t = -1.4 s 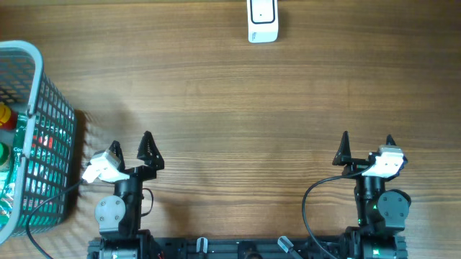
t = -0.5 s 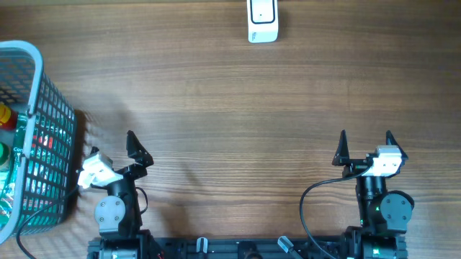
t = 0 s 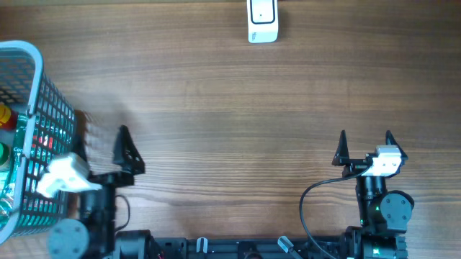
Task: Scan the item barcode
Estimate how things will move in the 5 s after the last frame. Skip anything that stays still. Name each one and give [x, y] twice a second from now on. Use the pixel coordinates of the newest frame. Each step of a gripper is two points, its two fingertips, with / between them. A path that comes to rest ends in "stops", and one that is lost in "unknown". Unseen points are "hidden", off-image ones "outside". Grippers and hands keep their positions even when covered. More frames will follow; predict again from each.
red sauce bottle with green cap: [4, 116] [4, 116] [4, 116] [5, 113] [6, 107] [8, 100] hidden [150, 82] [180, 113] [187, 121] [187, 121]
mint green packet: [3, 183] [3, 183] [3, 183] [3, 183] hidden hidden hidden [1, 173] [1, 173] [1, 173] hidden
robot's left gripper: [81, 134]/[125, 126] outside outside outside outside outside outside [145, 66]/[161, 67] [186, 106]/[196, 114] [182, 86]/[211, 103] outside

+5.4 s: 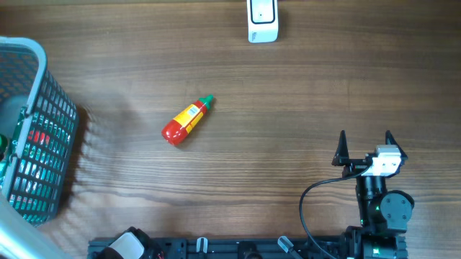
small jar with green lid: [1, 147] [1, 147] [1, 147] [1, 147] [1, 147] hidden hidden hidden hidden [156, 101] hidden
robot's left gripper: outside outside outside outside outside outside outside outside [93, 78]/[121, 71] [162, 92]/[181, 98] [155, 96]/[178, 105]

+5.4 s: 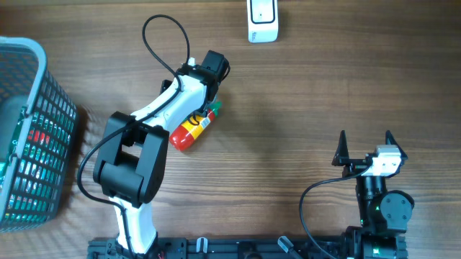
green 3M gloves pack: [31, 165] [31, 165] [31, 165] [31, 165] [31, 165] [32, 165] [32, 165] [32, 165] [32, 165] [27, 162] [18, 157]
robot's left gripper: [162, 97]/[190, 106] [156, 78]/[190, 78] outside/[9, 64] outside outside/[26, 132] outside/[27, 131] [20, 153]/[33, 141] outside/[30, 111] [11, 141]/[45, 126] [38, 137]/[38, 137] outside

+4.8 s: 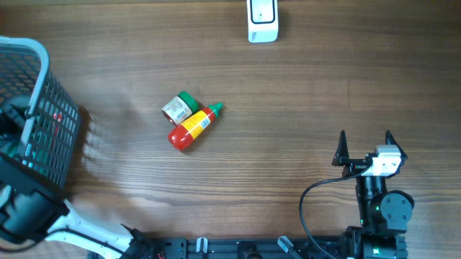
green 3M gloves pack: [18, 157] hidden hidden [190, 92] [246, 108] [259, 122] stops
robot's left gripper: [19, 126]/[19, 126] outside [36, 59]/[36, 59] [215, 54]/[215, 54] [248, 73]/[248, 73] [199, 54]/[235, 32] outside outside/[21, 99] [12, 147]/[47, 130] [18, 140]/[56, 132] [35, 135]/[58, 131]

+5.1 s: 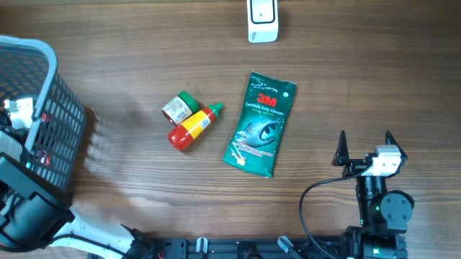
red stick sachet: [43, 139] [40, 138] hidden [195, 97] [230, 112] stops
robot's left gripper: [39, 134]/[53, 132] [41, 130]/[41, 130] outside [234, 84]/[234, 84] [151, 31]/[197, 32] outside outside outside outside/[1, 159] outside/[8, 159] outside

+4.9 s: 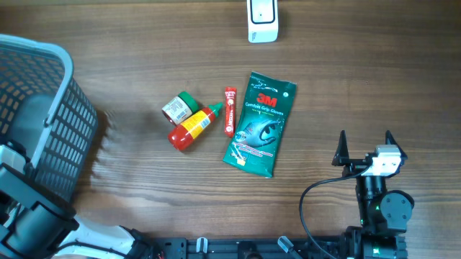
mint green packet: hidden [3, 137] [110, 82] [250, 73] [279, 74] stops
robot's left gripper: outside outside [76, 74]/[77, 74] [187, 68]/[225, 67] outside outside outside outside outside/[8, 181] [1, 196]/[2, 196] outside

